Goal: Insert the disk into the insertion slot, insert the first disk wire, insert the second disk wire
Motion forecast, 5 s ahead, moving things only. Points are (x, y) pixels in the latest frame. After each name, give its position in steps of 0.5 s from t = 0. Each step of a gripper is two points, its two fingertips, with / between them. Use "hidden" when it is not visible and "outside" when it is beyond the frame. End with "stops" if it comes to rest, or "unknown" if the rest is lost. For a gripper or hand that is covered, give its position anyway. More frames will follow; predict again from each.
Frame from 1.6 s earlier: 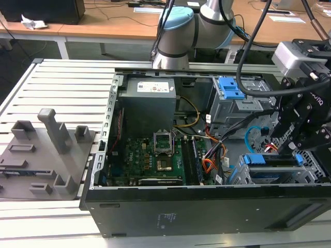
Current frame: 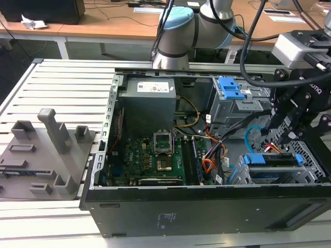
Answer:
blue SATA data cable: (254, 136) (254, 136) (254, 136) (254, 136) (254, 136) (254, 137) (255, 140) (257, 143) (258, 143) stops
gripper: (271, 128)/(280, 142) (267, 123)/(277, 136) (261, 125)/(270, 138) (259, 128)/(267, 141) (261, 133)/(264, 137) (262, 134)/(264, 137) (265, 142)/(267, 145) (266, 148)/(268, 151) (268, 148)/(270, 151) (269, 149)/(271, 152) (272, 149)/(273, 152)

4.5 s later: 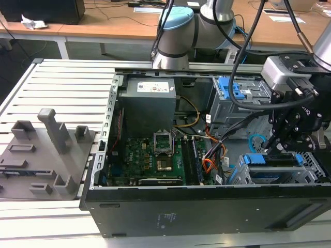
gripper: (269, 149)/(271, 152) (272, 149)/(273, 152) (273, 150)/(274, 153) (273, 151)/(274, 154) (272, 152)/(274, 155) (272, 153)/(273, 156) (274, 147)/(278, 153) (278, 142)/(281, 148) (281, 142)/(281, 142) (275, 142)/(275, 142) (275, 142)/(275, 142)

